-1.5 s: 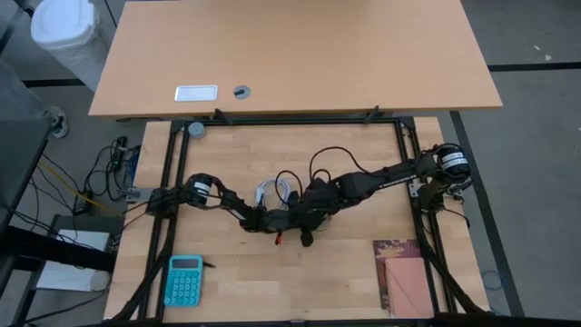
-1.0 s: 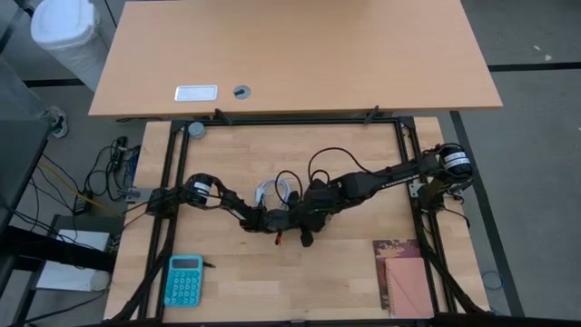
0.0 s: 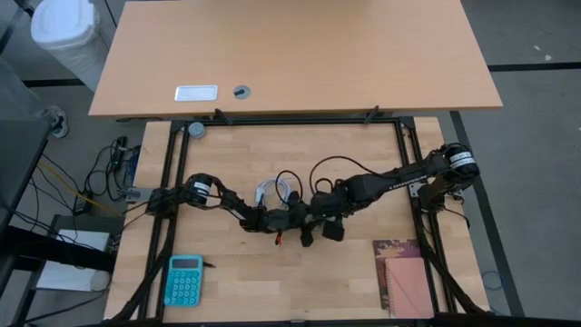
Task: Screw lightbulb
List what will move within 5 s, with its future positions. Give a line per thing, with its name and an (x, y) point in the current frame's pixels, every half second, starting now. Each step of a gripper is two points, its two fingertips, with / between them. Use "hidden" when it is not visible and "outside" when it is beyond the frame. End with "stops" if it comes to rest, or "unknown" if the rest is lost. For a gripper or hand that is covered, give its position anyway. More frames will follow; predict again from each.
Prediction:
robot's right gripper: (328, 224)/(332, 206) (339, 221)/(345, 203) (327, 219)/(331, 202) (321, 220)/(323, 202) (315, 222)/(317, 205) (320, 217)/(321, 204) stops

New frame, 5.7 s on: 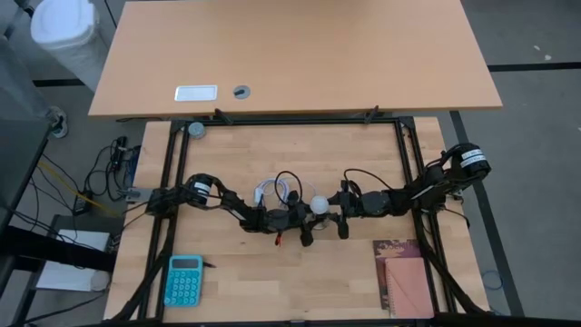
white light bulb: (319, 205) (319, 205) (317, 201) (318, 199) (318, 195) (316, 191) (311, 189) (311, 194) (314, 205) (318, 216) (320, 223)
round lamp socket base: (318, 219) (318, 218) (316, 215) (316, 212) (315, 208) (313, 205) (310, 203) (310, 208) (312, 218) (315, 229) (317, 235)
coiled white power cord: (271, 193) (271, 193) (269, 193) (267, 192) (265, 192) (264, 192) (261, 192) (264, 192) (272, 193) (279, 194) (284, 194)
robot's left gripper: (318, 209)/(322, 219) (318, 209)/(322, 218) (317, 206)/(321, 215) (314, 200)/(319, 208) (313, 193)/(319, 200) (311, 186)/(318, 192) (309, 186)/(316, 192) (311, 189)/(319, 196) (322, 211)/(324, 221) (324, 228)/(322, 238) (323, 232)/(319, 241)
robot's right gripper: (317, 213)/(318, 204) (317, 212)/(318, 203) (316, 209)/(317, 201) (315, 207)/(318, 199) (313, 202)/(317, 195) (310, 198)/(315, 191) (306, 199)/(312, 192) (306, 209)/(315, 193) (323, 222)/(325, 204) (324, 229)/(324, 210) (320, 232)/(317, 214)

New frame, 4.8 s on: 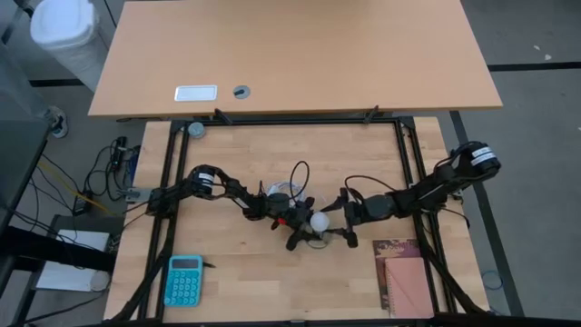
white light bulb: (320, 223) (320, 223) (320, 222) (319, 221) (319, 216) (317, 211) (316, 207) (315, 203) (316, 203) (323, 207) (321, 218)
round lamp socket base: (317, 235) (317, 235) (317, 235) (318, 235) (318, 229) (317, 222) (316, 218) (314, 215) (315, 214) (320, 220) (320, 231)
coiled white power cord: (284, 194) (284, 194) (284, 194) (284, 194) (281, 194) (275, 193) (270, 193) (265, 193) (265, 193) (271, 193) (281, 194)
robot's left gripper: (323, 232)/(319, 241) (323, 232)/(320, 241) (323, 232)/(320, 241) (324, 230)/(321, 239) (322, 221)/(322, 230) (319, 210)/(322, 220) (316, 202)/(321, 211) (313, 198)/(320, 206) (316, 200)/(322, 208) (324, 212)/(326, 221) (325, 227)/(324, 237)
robot's right gripper: (322, 230)/(320, 212) (318, 233)/(314, 215) (316, 230)/(314, 215) (316, 229)/(314, 218) (316, 224)/(315, 214) (315, 218)/(316, 208) (313, 214)/(315, 204) (310, 211)/(313, 201) (309, 216)/(315, 200) (316, 223)/(320, 203) (320, 227)/(320, 209)

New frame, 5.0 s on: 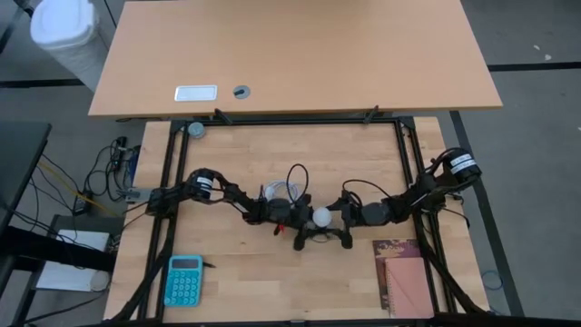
white light bulb: (321, 218) (319, 222) (310, 224) stops
round lamp socket base: (320, 231) (318, 234) (312, 237) stops
robot's right gripper: (320, 227)/(320, 209) (320, 230)/(319, 212) (319, 227)/(319, 209) (320, 232)/(320, 215) (322, 233)/(323, 216) (318, 233)/(321, 215) (318, 232)/(321, 215) (314, 233)/(317, 215) (307, 233)/(308, 215) stops

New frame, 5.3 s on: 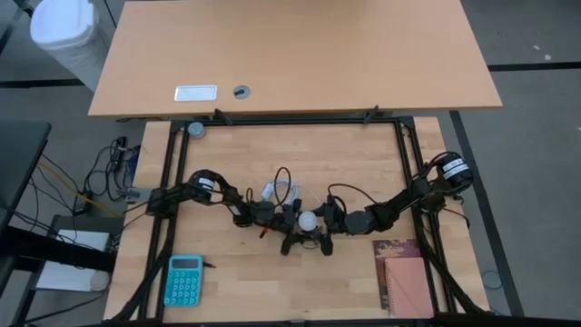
white light bulb: (308, 222) (308, 222) (308, 222) (308, 220) (309, 215) (310, 211) (311, 207) (312, 204) (312, 203) (312, 205) (313, 209)
round lamp socket base: (309, 236) (309, 236) (309, 236) (309, 235) (309, 231) (310, 226) (311, 221) (311, 218) (311, 216) (311, 218) (311, 223)
coiled white power cord: (281, 193) (281, 193) (281, 193) (281, 193) (278, 192) (274, 190) (270, 190) stops
robot's left gripper: (316, 226)/(314, 236) (316, 226)/(314, 236) (316, 226)/(314, 236) (316, 226)/(314, 236) (316, 223)/(315, 233) (315, 213)/(316, 223) (315, 208)/(319, 218) (313, 204)/(317, 212) (312, 201)/(318, 209) (313, 202)/(318, 210) (316, 209)/(320, 218)
robot's right gripper: (301, 231)/(304, 214) (301, 230)/(303, 213) (301, 230)/(303, 213) (301, 228)/(303, 215) (302, 224)/(304, 214) (303, 218)/(306, 208) (302, 213)/(307, 204) (303, 210)/(308, 202) (303, 208)/(309, 200) (301, 213)/(308, 202) (302, 223)/(310, 205)

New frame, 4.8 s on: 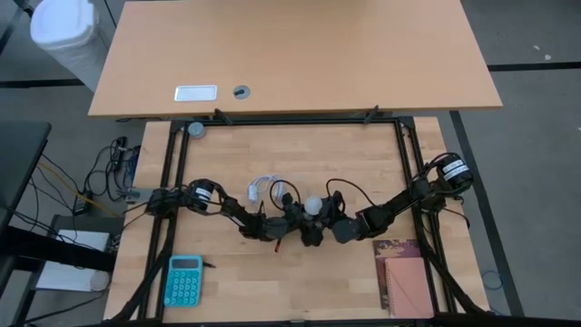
white light bulb: (313, 206) (312, 214) (310, 220) (307, 224) (305, 227) (305, 226) (306, 226) (306, 226) (306, 224) (308, 219) (308, 214)
round lamp socket base: (311, 220) (311, 227) (310, 234) (308, 240) (307, 243) (307, 243) (307, 243) (307, 242) (307, 240) (309, 233) (309, 228)
coiled white power cord: (266, 189) (272, 190) (277, 192) (281, 193) (284, 194) (284, 194) (284, 194) (284, 194) (284, 194) (281, 192) (276, 191)
robot's left gripper: (315, 205)/(320, 214) (318, 217)/(319, 228) (317, 232)/(313, 241) (313, 241)/(307, 250) (313, 241)/(307, 249) (313, 239)/(309, 248) (314, 238)/(309, 247) (314, 237)/(310, 246) (316, 234)/(311, 243) (317, 223)/(315, 233) (315, 210)/(317, 219)
robot's right gripper: (299, 218)/(309, 202) (308, 228)/(313, 210) (309, 232)/(310, 214) (305, 235)/(304, 218) (302, 237)/(301, 219) (301, 236)/(301, 219) (298, 235)/(298, 220) (298, 234)/(298, 222) (298, 232)/(299, 221) (301, 226)/(303, 215) (303, 217)/(307, 207)

